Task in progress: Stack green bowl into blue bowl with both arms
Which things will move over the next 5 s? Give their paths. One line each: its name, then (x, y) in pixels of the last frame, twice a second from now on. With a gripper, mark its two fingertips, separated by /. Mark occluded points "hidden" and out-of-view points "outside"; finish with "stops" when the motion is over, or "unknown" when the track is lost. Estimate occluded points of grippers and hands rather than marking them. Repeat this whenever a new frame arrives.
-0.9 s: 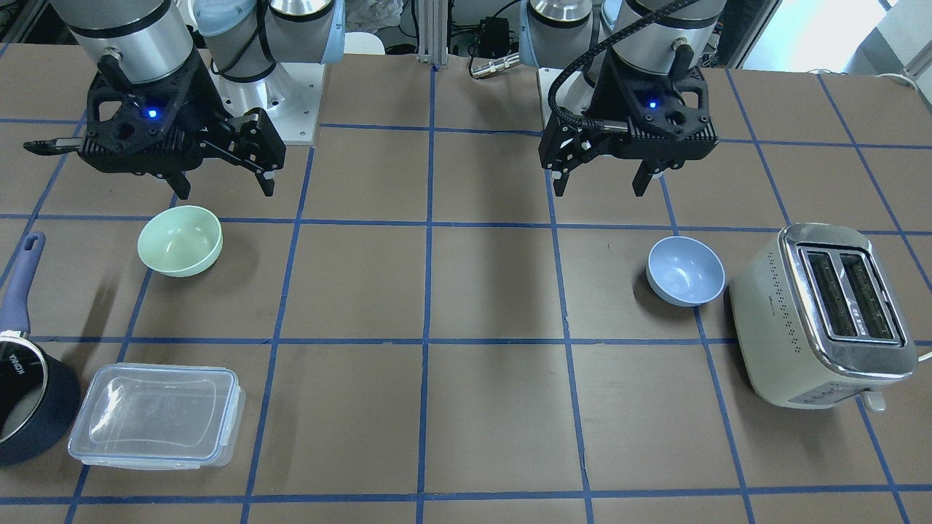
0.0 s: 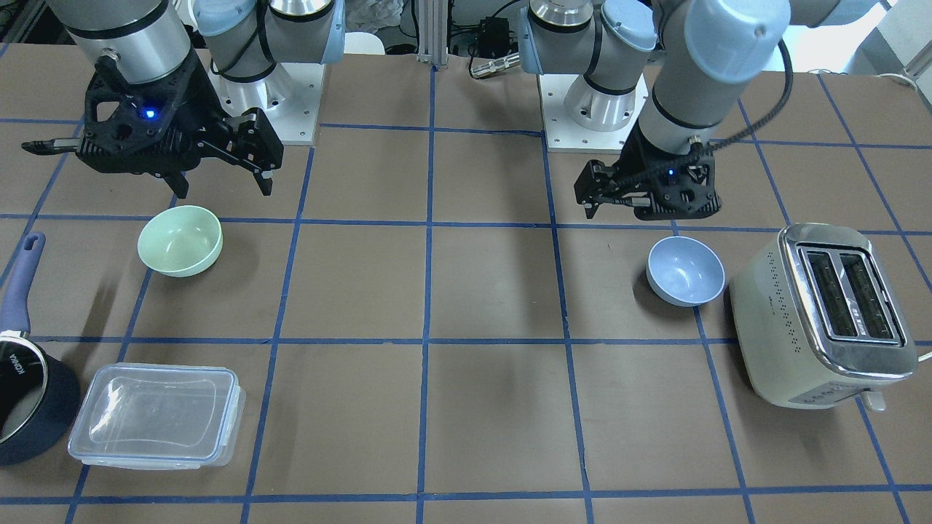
green bowl: (181, 240) (181, 240) (181, 240) (181, 240) (181, 240) (181, 240) (181, 240) (181, 240) (182, 240) (183, 240) (203, 245)
blue bowl: (686, 271) (686, 271) (686, 271) (686, 271) (673, 279) (559, 291) (450, 291) (429, 307) stops
robot's left gripper: (650, 211)/(590, 214) (672, 240)/(621, 246) (668, 261)/(624, 266) (652, 267)/(644, 268) (644, 284)/(641, 284) (504, 292)/(501, 293) (411, 292)/(408, 292) (405, 304)/(379, 305) (527, 292)/(464, 288) (666, 210)/(593, 206) (709, 190)/(632, 188)
robot's right gripper: (266, 191)/(190, 193) (262, 190)/(186, 193) (262, 189)/(186, 191) (262, 189)/(186, 191) (257, 191)/(181, 193) (178, 189)/(103, 193) (135, 217)/(71, 223) (145, 242)/(91, 244) (162, 249)/(117, 249) (161, 241)/(142, 240) (145, 238)/(143, 238)

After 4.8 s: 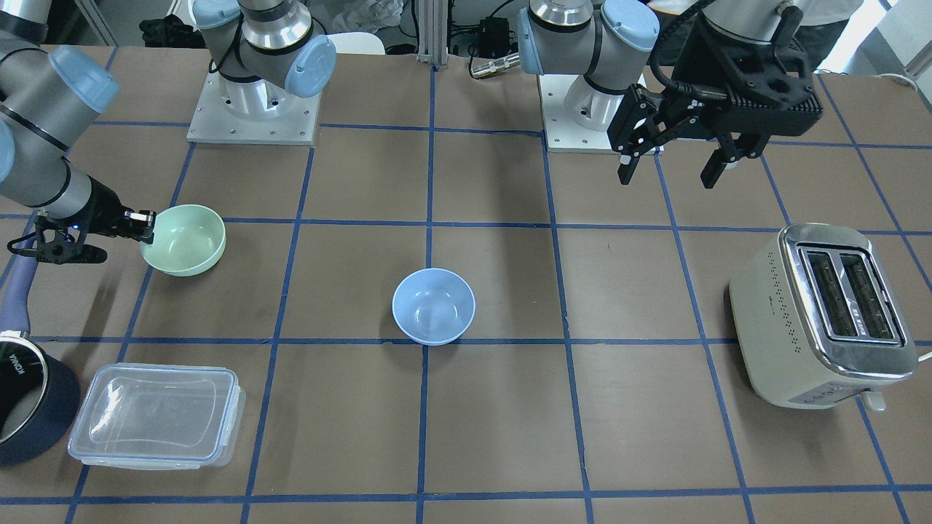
green bowl: (184, 240) (243, 256) (303, 272) (393, 283) (427, 292) (433, 298) stops
robot's left gripper: (700, 185)/(624, 181) (717, 193)/(639, 193) (710, 195)/(633, 194) (707, 194)/(630, 193) stops
robot's right gripper: (150, 239)/(148, 239) (137, 240)/(134, 241) (222, 265)/(220, 265) (360, 278)/(358, 278) (391, 286)/(388, 286) (393, 289)/(390, 289) (403, 292)/(373, 289) (382, 245)/(320, 238) (340, 174)/(269, 172) (273, 180)/(198, 179) (241, 183)/(165, 177)

